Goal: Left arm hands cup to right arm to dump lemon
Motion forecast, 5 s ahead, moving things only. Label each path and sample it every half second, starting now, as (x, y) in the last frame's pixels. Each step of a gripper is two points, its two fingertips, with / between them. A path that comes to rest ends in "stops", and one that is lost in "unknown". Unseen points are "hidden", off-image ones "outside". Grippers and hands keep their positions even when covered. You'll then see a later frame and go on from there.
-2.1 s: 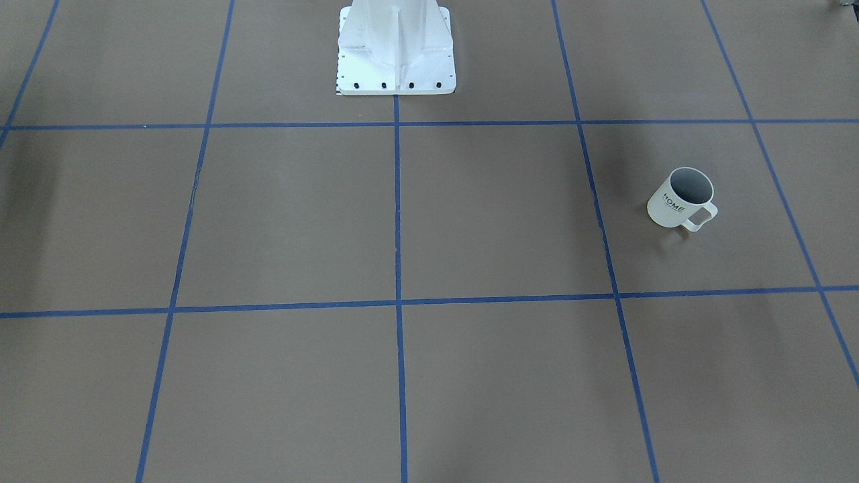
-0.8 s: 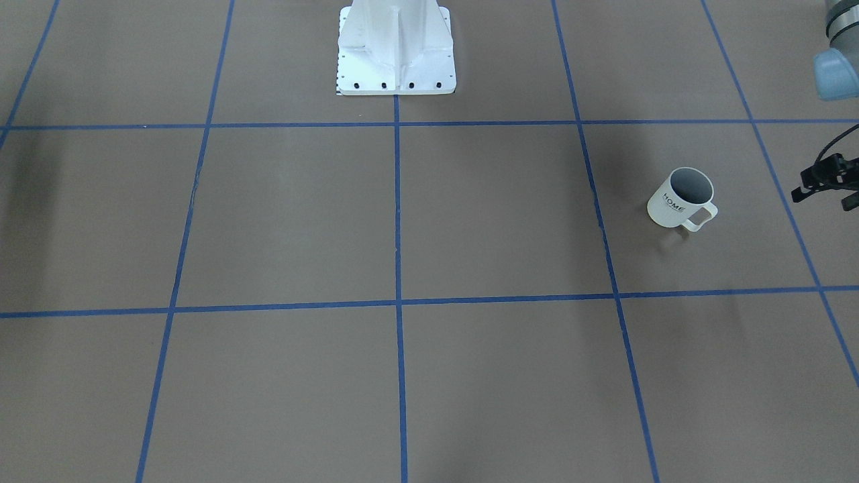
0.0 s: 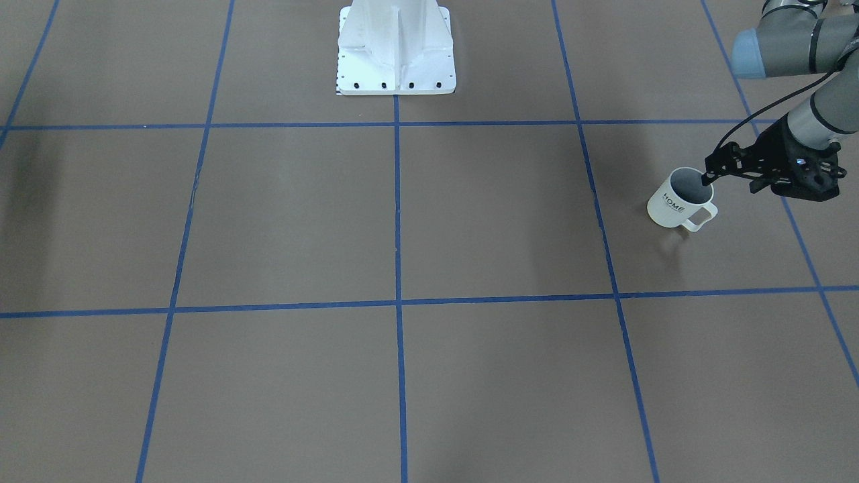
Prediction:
white HOME mug: (682, 199) (682, 199) (684, 201) (685, 204) (678, 206) (601, 200) (528, 204) (458, 217) (418, 224) (404, 220) (392, 210)
yellow-green lemon: hidden hidden hidden hidden hidden hidden hidden (421, 227) (414, 227) (401, 223) (389, 213)
robot's left gripper: (749, 189)/(705, 182) (732, 188)/(689, 181) (713, 189)/(690, 185) (708, 189)/(706, 189) (708, 198)/(706, 198) (642, 194)/(640, 194) (530, 177)/(528, 178) (459, 196)/(458, 198) (440, 207)/(438, 208) (420, 197)/(418, 199) (410, 190)/(408, 191)
robot's right gripper: outside outside outside outside outside (44, 253)/outside (160, 236)/(117, 262) (301, 207)/(257, 237) (379, 174)/(332, 200) (394, 170)/(345, 192) (397, 174)/(347, 195)

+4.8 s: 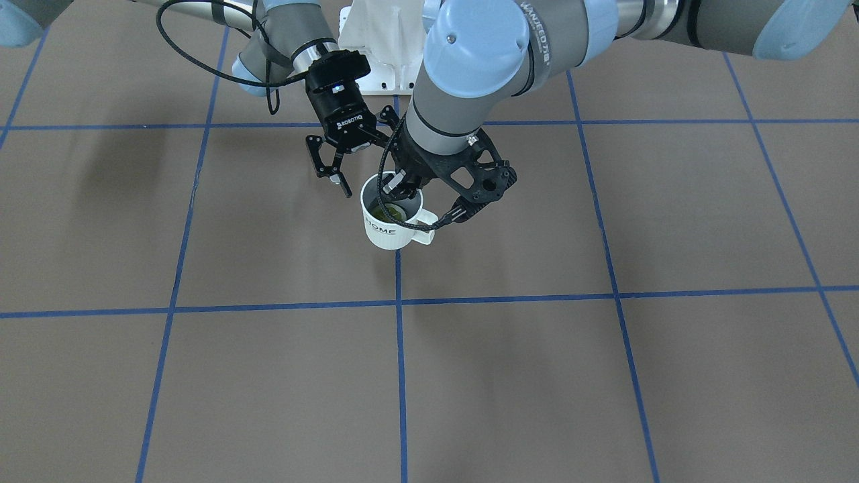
white HOME mug: (393, 212) (388, 206) (382, 201) (381, 195) (379, 189) (377, 185) (373, 181) (370, 178) (341, 188) (305, 202) (269, 215)
yellow-green lemon: (391, 215) (385, 209) (380, 204) (378, 198) (377, 192) (374, 187) (371, 184) (368, 180) (340, 191) (305, 205) (270, 219)
robot's left gripper: (411, 191)/(410, 193) (407, 188)/(406, 189) (401, 180)/(399, 182) (398, 175)/(396, 176) (398, 168)/(396, 169) (396, 164)/(394, 165) (392, 159)/(390, 160) (389, 157)/(387, 158) (391, 152)/(381, 157) (422, 135)/(374, 157) (442, 141)/(391, 166)
robot's right gripper: (398, 171)/(349, 193) (397, 175)/(346, 196) (397, 176)/(346, 195) (396, 176)/(345, 196) (396, 176)/(345, 196) (395, 176)/(342, 196) (394, 177)/(341, 196) (393, 178)/(342, 197) (391, 181)/(344, 199) (386, 186)/(338, 203) (315, 220)/(265, 233)

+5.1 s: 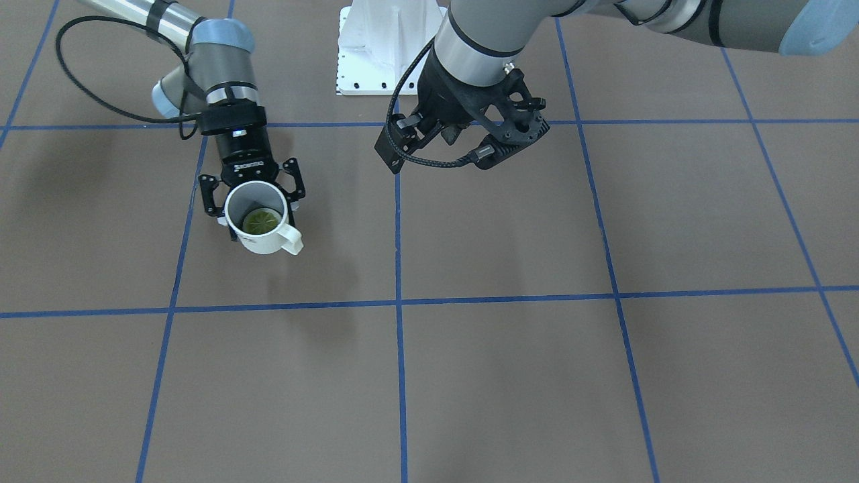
white HOME mug: (260, 219) (146, 217) hidden hidden hidden hidden hidden hidden hidden hidden hidden
robot's left gripper: (444, 142)/(394, 168) (447, 145)/(397, 171) (449, 150)/(399, 176) (453, 154)/(405, 181) (454, 158)/(406, 186) (453, 158)/(405, 186) stops
robot's right gripper: (285, 227)/(234, 239) (179, 228)/(130, 242) (59, 210)/(17, 224) outside outside outside outside outside outside outside outside

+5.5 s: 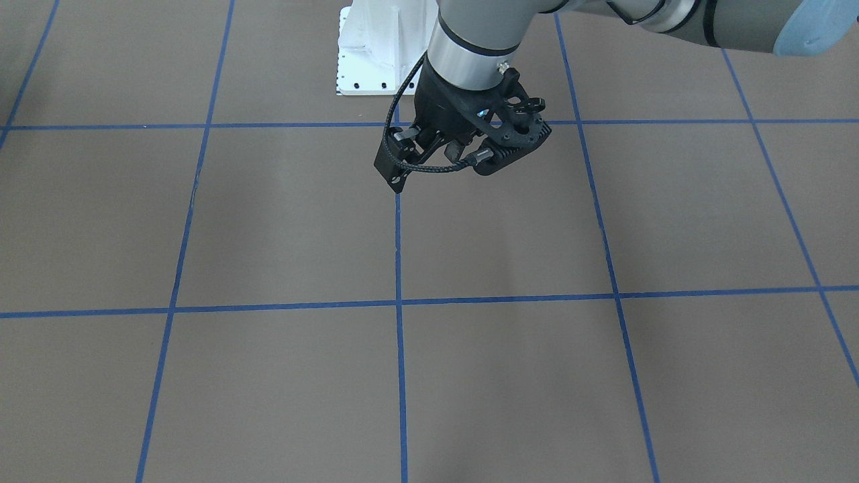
white HOME mug: hidden hidden hidden hidden (66, 298) (241, 273) (287, 257) (334, 241) (358, 232) (362, 228) (364, 225)
robot's left gripper: (448, 162)/(396, 188) (448, 162)/(397, 188) (449, 163)/(398, 189) (450, 167)/(398, 192) (455, 175)/(401, 200) (460, 185)/(407, 211) (455, 199)/(401, 226) (430, 205)/(373, 233) (425, 214)/(373, 241) (415, 194)/(364, 212) (395, 185)/(350, 197)
robot's right gripper: outside outside outside outside (74, 308)/(68, 311) (267, 279)/(232, 286) (333, 257)/(286, 263) (366, 245)/(317, 248) (382, 243)/(332, 243) (385, 237)/(334, 237) (388, 231)/(337, 233)

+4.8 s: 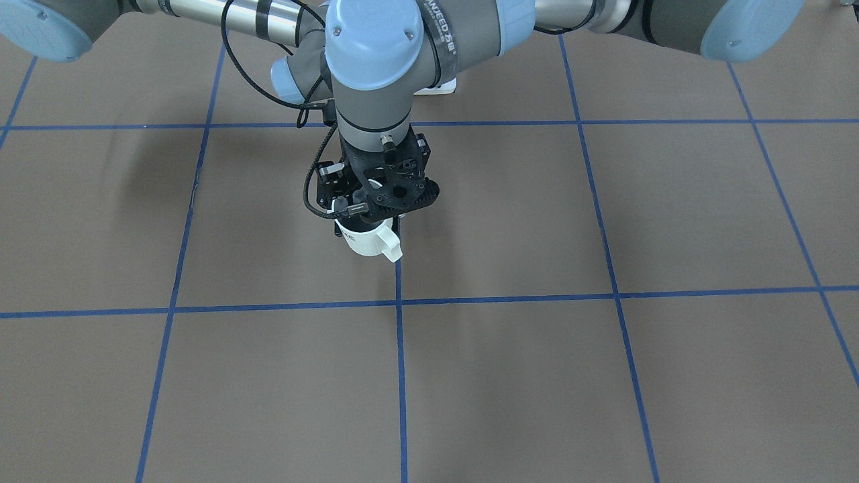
white HOME mug: (365, 225) (362, 225) (360, 224) (360, 224) (360, 224) (359, 224) (359, 222) (358, 221) (373, 220) (440, 220) (521, 218)
robot's left gripper: (398, 185)/(352, 199) (396, 186)/(352, 199) (399, 192)/(359, 204) (393, 195)/(366, 204) (391, 196)/(369, 203) (385, 198)/(374, 201) (379, 197)/(376, 198) (379, 197)/(377, 198) (390, 195)/(387, 196) (448, 200)/(445, 200) (560, 202)/(557, 203)
robot's right gripper: (388, 231)/(337, 233) (384, 232)/(334, 233) (382, 231)/(331, 233) (381, 231)/(331, 233) (383, 231)/(332, 232) (382, 231)/(332, 232) (385, 227)/(329, 229) (367, 231)/(313, 231) (360, 230)/(308, 230) (337, 250)/(284, 255) (273, 270)/(217, 279)

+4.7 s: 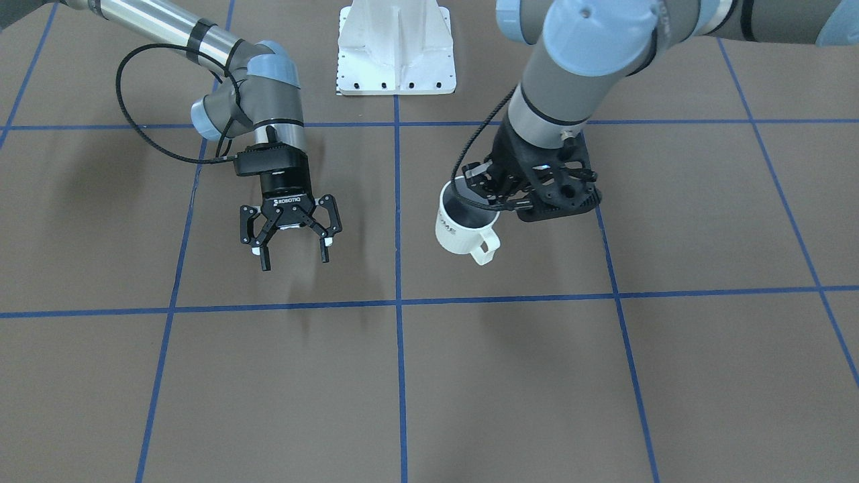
white HOME mug: (467, 220) (559, 216) (650, 213) (701, 214) (707, 220) (705, 221) stops
robot's left gripper: (492, 202)/(490, 203) (607, 205)/(605, 205) (708, 209)/(706, 208) (733, 200)/(731, 200) (747, 202)/(731, 201) (820, 202)/(766, 198) outside/(840, 190) outside outside outside outside
robot's right gripper: (319, 261)/(266, 268) (225, 270)/(168, 279) (67, 269)/(0, 283) outside outside outside outside outside outside outside outside

